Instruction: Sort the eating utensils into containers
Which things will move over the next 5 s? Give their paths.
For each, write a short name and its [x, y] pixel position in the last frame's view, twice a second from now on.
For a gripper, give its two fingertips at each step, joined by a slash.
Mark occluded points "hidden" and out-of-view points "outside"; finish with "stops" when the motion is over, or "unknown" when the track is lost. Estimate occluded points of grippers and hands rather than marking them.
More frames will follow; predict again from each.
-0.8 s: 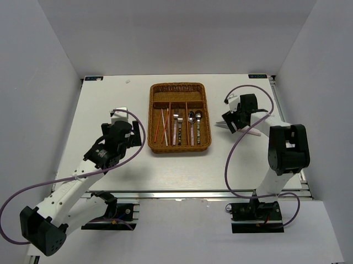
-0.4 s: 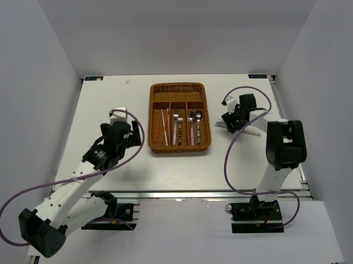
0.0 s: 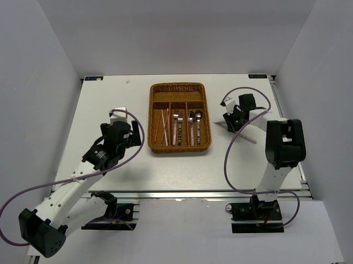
pink-handled knife: [235, 132] [232, 137] [232, 139] [230, 141] [227, 142] [228, 140] [221, 116] [199, 91] [183, 90] [179, 96] [179, 98]
robot's right gripper: [229, 130]/[232, 128] [225, 135]/[229, 133] [224, 145]/[237, 138] [229, 144]/[234, 141] [227, 144]/[229, 143] [227, 145]/[229, 144] [221, 115]/[223, 115] [197, 89]/[198, 88] [181, 89]/[181, 88] [183, 84]/[192, 71] [253, 78]/[269, 85]

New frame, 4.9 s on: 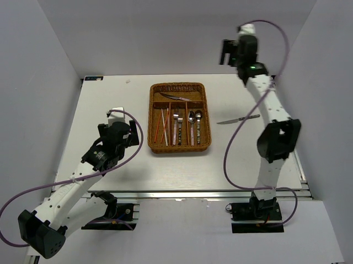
dark-handled knife: [238, 119] [238, 119] [238, 119] [238, 120] [238, 119] [240, 105] [219, 98] [190, 93] [179, 92] stops
robot's left gripper: [113, 136]/[133, 133] [113, 136]/[133, 133] [113, 135]/[134, 133] [114, 135]/[134, 133] [113, 135]/[134, 132] [113, 135]/[134, 132] [114, 135]/[134, 133] [113, 135]/[133, 132] [114, 135]/[134, 133] [106, 136]/[126, 131] [87, 131]/[107, 121]
robot's right gripper: [223, 57]/[241, 57] [259, 105]/[269, 118] [256, 109]/[262, 121] [249, 115]/[252, 121] [251, 120]/[251, 120] [255, 103]/[255, 104] [223, 88]/[223, 89] [193, 90]/[193, 91] [191, 80]/[192, 93] [204, 71]/[211, 86] [238, 114]/[259, 115]

